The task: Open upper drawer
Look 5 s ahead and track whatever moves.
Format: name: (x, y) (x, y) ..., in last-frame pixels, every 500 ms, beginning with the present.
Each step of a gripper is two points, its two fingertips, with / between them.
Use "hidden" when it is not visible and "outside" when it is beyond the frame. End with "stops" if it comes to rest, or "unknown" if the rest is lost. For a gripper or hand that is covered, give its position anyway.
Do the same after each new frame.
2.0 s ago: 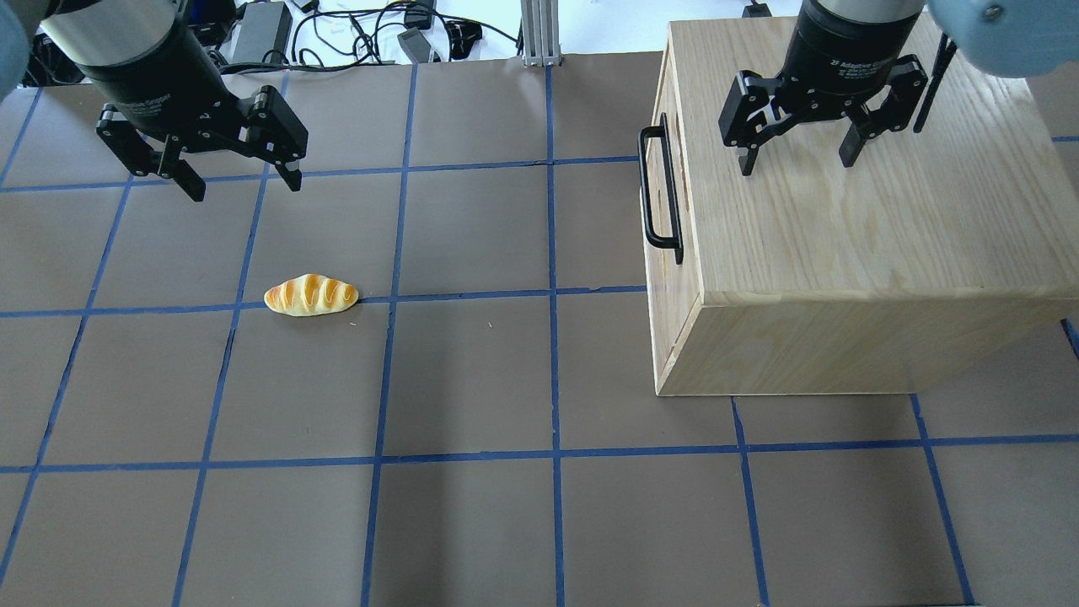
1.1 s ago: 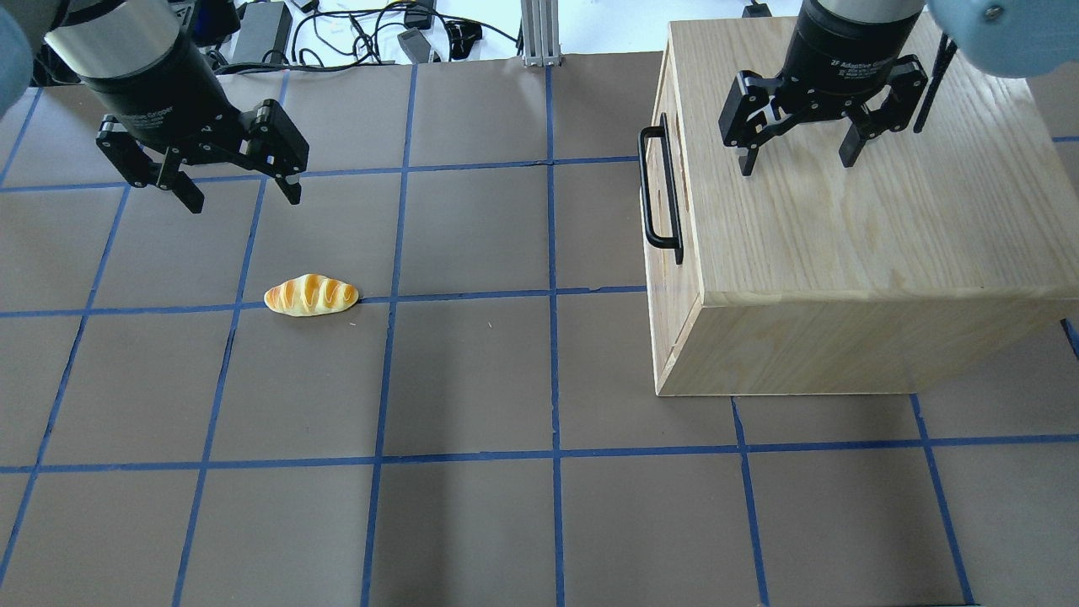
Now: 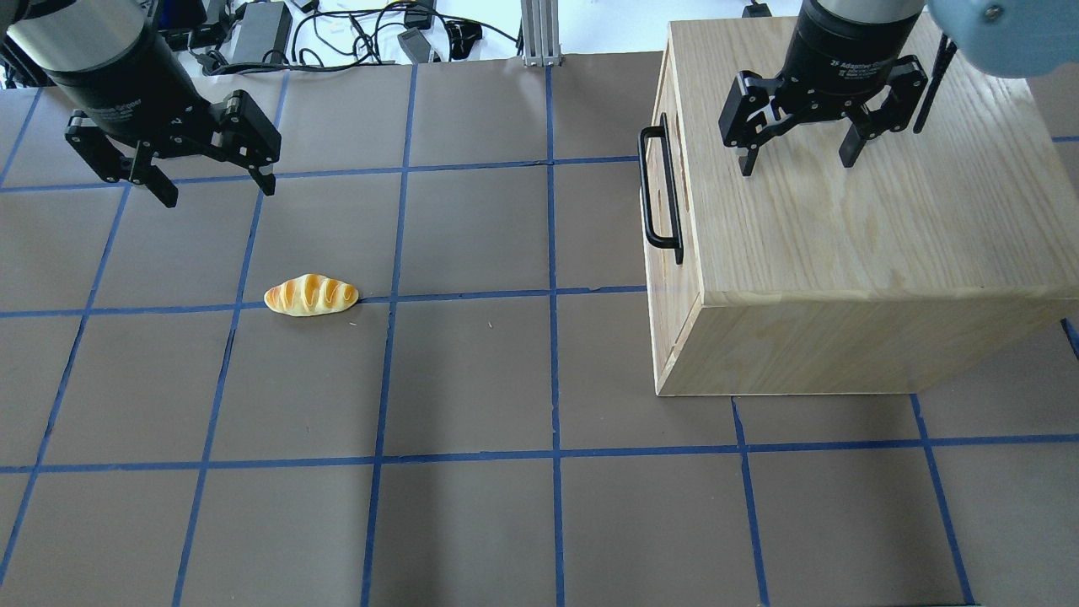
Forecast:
robot's left gripper: (179, 199)/(269, 189) (189, 195)/(277, 185) (282, 173)/(366, 158) (404, 165)/(482, 147) (492, 165)/(566, 142) (535, 179)/(607, 159) (563, 192)/(635, 173) (581, 203)/(653, 185) (585, 209)/(656, 192) (584, 212)/(655, 196) (574, 208)/(645, 195)

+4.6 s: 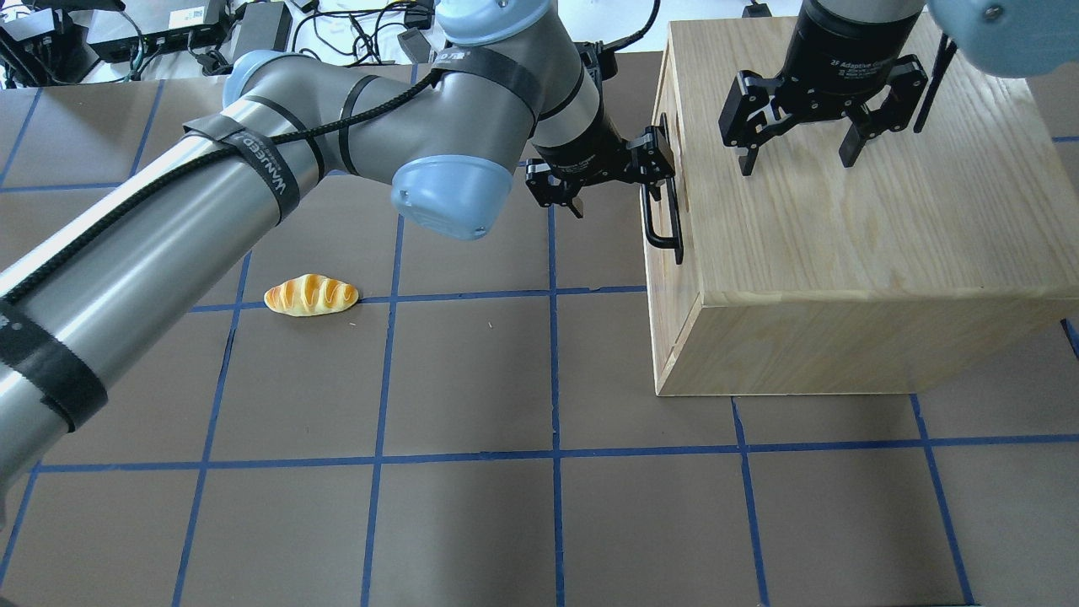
wooden upper drawer with black handle: (819, 191) (811, 191) (803, 191) (792, 191) (781, 192) (767, 192) (752, 192) (740, 192) (725, 192) (710, 192) (694, 193)
robot's left gripper: (583, 211)/(654, 196) (569, 207)/(639, 194) (562, 201)/(633, 189) (554, 195)/(625, 183) (539, 188)/(610, 179) (527, 185)/(597, 176) (510, 184)/(579, 175) (502, 185)/(572, 177) (484, 180)/(553, 171) (472, 177)/(540, 169) (454, 171)/(523, 164)

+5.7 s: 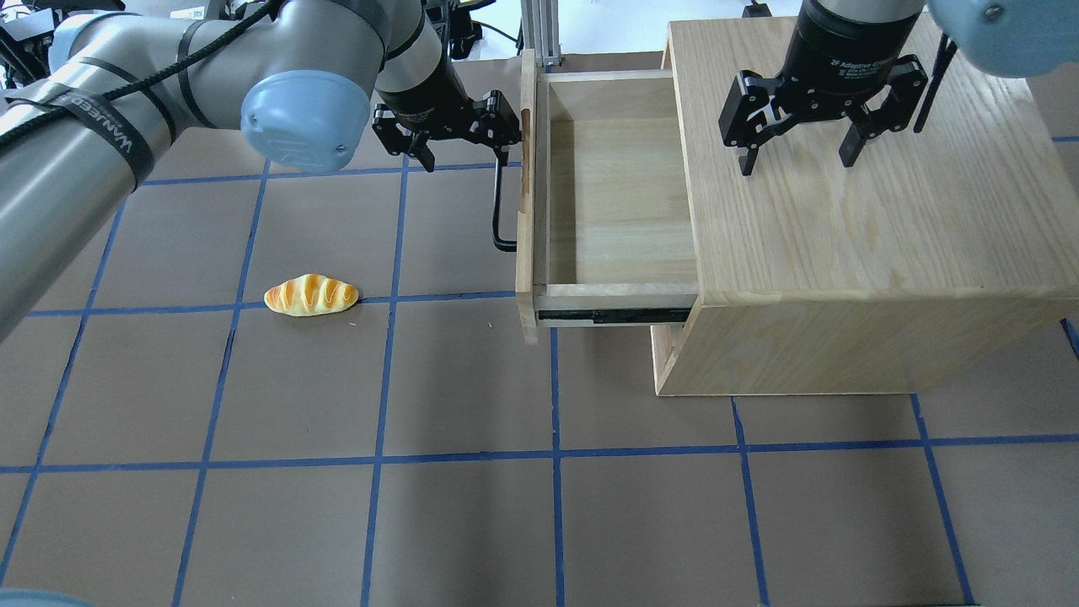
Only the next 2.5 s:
robot's left gripper: (436, 165)/(503, 160) (426, 162)/(494, 157) (408, 159)/(477, 154) (337, 136)/(414, 126) (241, 148)/(324, 136) (214, 166)/(299, 157)

